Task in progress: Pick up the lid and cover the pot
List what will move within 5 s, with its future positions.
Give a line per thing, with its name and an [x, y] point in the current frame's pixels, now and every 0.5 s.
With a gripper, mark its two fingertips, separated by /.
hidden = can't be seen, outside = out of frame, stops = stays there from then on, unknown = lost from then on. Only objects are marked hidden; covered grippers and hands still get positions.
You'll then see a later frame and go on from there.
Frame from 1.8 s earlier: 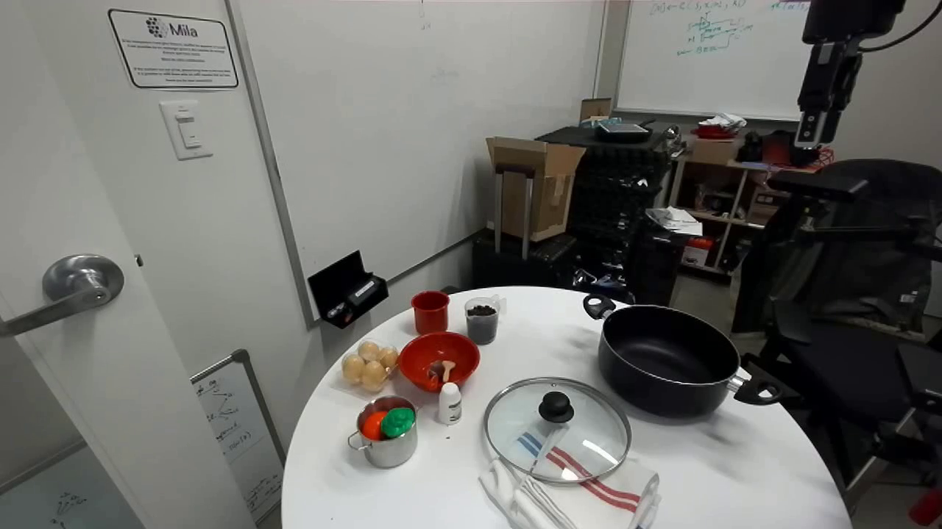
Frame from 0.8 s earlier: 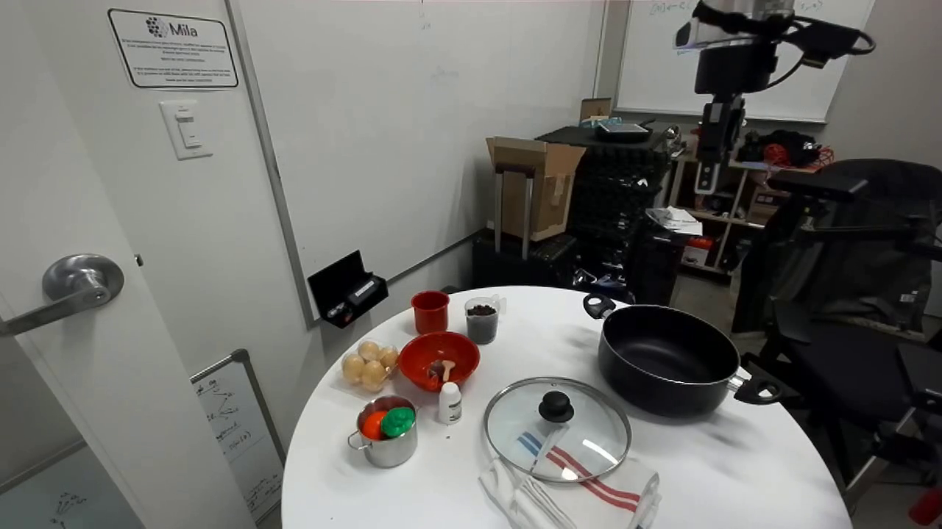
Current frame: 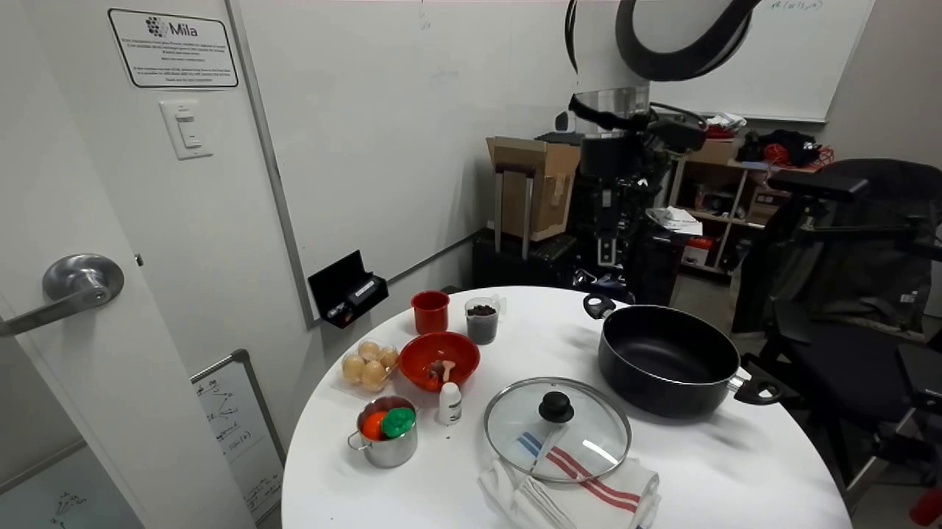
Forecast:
glass lid with black knob: [558, 429] [558, 429] [558, 429] [558, 429] [558, 429] [558, 429] [558, 430] [555, 427] [546, 415] [537, 403] [543, 387]
gripper: [608, 243]/[605, 265] [580, 294]/[577, 320] [567, 321]/[563, 348] [565, 354]/[562, 385] [562, 373]/[560, 405] [557, 382]/[555, 415] [554, 389]/[552, 420] [552, 398]/[551, 416] [547, 394]/[545, 412] [533, 375]/[531, 392] [538, 358]/[537, 375]

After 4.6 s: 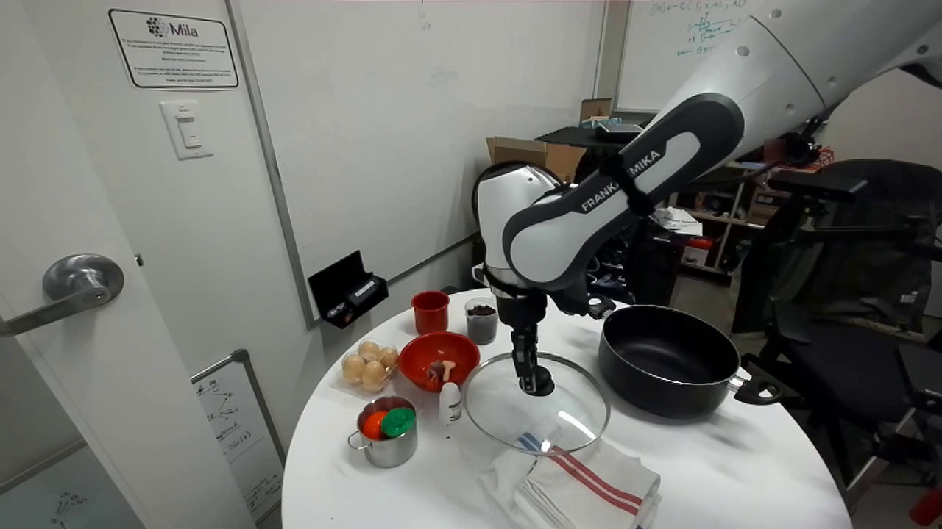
glass lid with black knob: [536, 401] [545, 383] [564, 350] [598, 340] [626, 342] [648, 344] [659, 345] [662, 344] [666, 344] stops
gripper: [533, 371]/[531, 389] [540, 354]/[539, 371] [560, 321]/[557, 337] [594, 312]/[589, 325] [625, 317]/[616, 327] [649, 320]/[637, 328] [662, 323]/[647, 331] [666, 322]/[650, 328] [669, 321]/[651, 326] [673, 322]/[655, 325] [677, 321]/[658, 323]

